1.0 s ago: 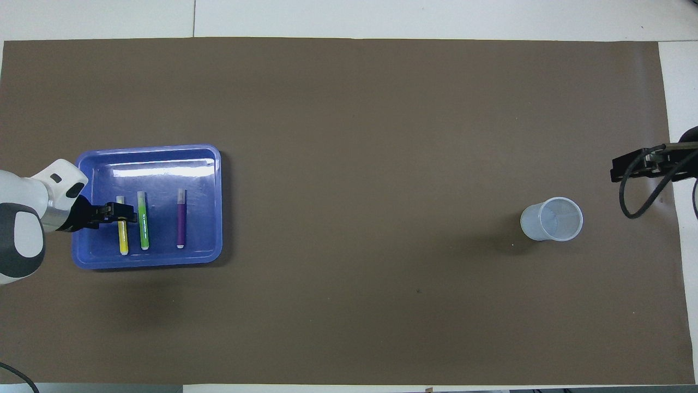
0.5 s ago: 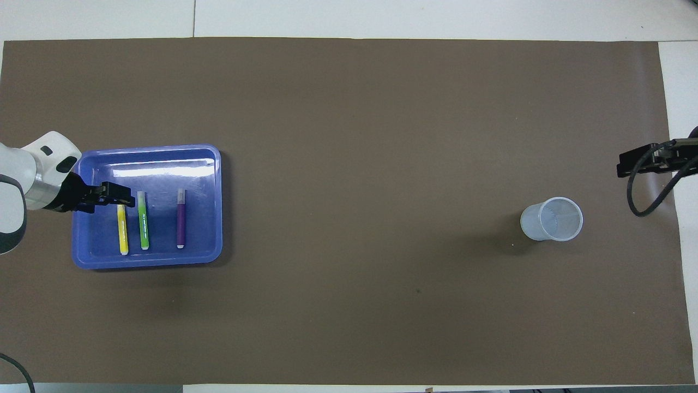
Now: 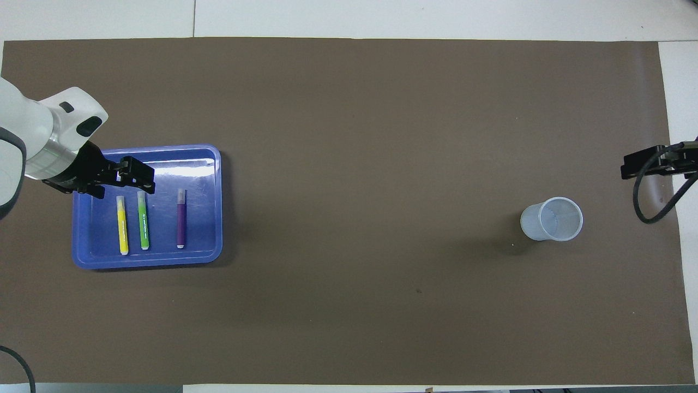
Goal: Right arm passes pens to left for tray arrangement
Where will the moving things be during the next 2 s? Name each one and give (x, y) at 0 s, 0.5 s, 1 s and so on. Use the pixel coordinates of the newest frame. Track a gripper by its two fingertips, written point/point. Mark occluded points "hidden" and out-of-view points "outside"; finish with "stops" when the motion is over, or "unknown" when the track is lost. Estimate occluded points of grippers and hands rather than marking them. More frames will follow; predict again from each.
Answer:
robot's left gripper: (151, 188)/(105, 193) (136, 212)/(80, 214) (128, 212)/(67, 213) (132, 206)/(72, 207) (131, 204)/(70, 205)

